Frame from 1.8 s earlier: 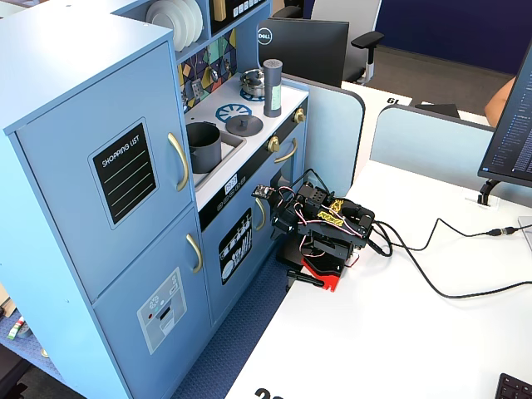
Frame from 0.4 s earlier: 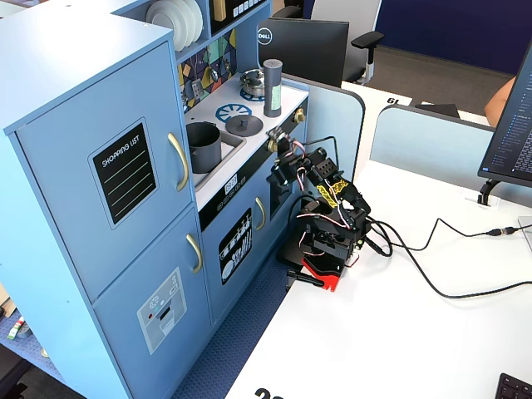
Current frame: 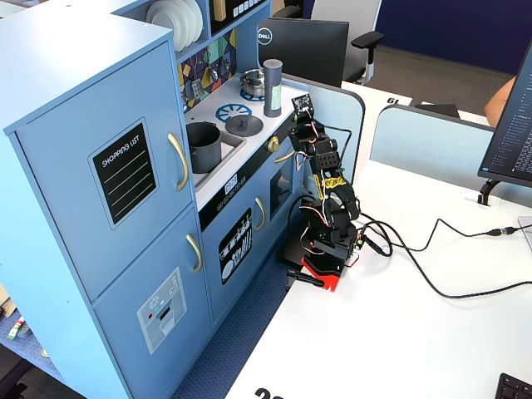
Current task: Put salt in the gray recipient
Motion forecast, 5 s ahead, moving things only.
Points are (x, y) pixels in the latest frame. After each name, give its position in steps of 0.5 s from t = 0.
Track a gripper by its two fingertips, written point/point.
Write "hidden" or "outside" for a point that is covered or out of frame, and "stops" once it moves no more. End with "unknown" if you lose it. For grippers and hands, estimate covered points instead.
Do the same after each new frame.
gray salt shaker: (273, 88) (273, 88) (273, 88) (273, 88) (273, 88) (273, 88) (272, 87) (260, 82) (241, 77) (223, 83) (207, 96)
black robot gripper: (290, 133)/(294, 133) (283, 98)/(292, 100) (265, 100)/(287, 97) (258, 96)/(282, 93) (251, 91)/(277, 89) (250, 87)/(275, 85) (255, 84)/(275, 82) (246, 78)/(262, 80) (225, 72)/(241, 77) (208, 74)/(220, 85) (193, 82)/(200, 99)

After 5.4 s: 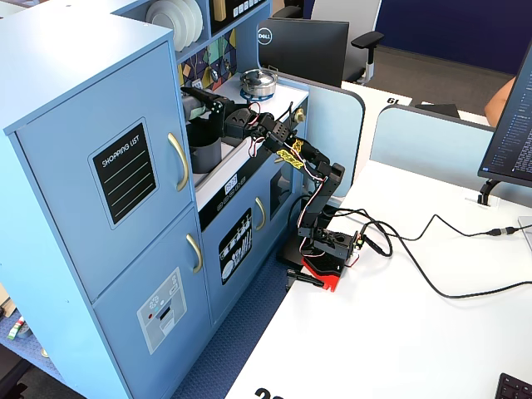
gray salt shaker: (194, 106) (195, 108) (196, 109) (197, 109) (197, 107) (197, 104) (197, 108) (196, 113) (213, 102) (243, 86) (268, 75)
black robot gripper: (181, 88)/(185, 111) (185, 90)/(184, 113) (188, 92)/(183, 115) (191, 93)/(182, 116) (192, 90)/(182, 113) (193, 87)/(183, 111) (192, 91)/(182, 115) (191, 96)/(181, 120) (205, 88)/(202, 107) (230, 75)/(237, 87) (251, 67)/(268, 73)

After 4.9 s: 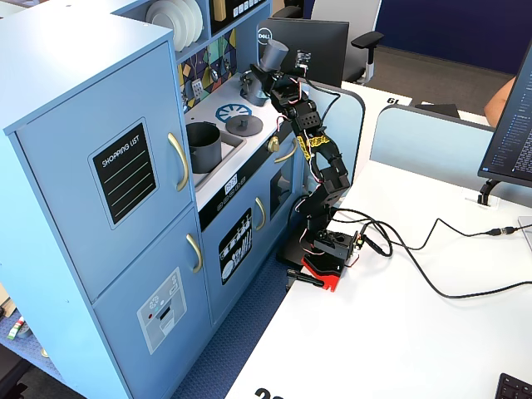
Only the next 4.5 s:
gray salt shaker: (267, 73) (270, 81) (272, 85) (273, 87) stops
black robot gripper: (250, 65)/(266, 72) (256, 77)/(274, 77) (258, 83)/(276, 81) (258, 87)/(277, 84) (259, 95)/(278, 93) (266, 122)/(278, 120) (273, 148)/(278, 148) (261, 208)/(264, 207) (266, 236)/(269, 235) (271, 240)/(274, 239)

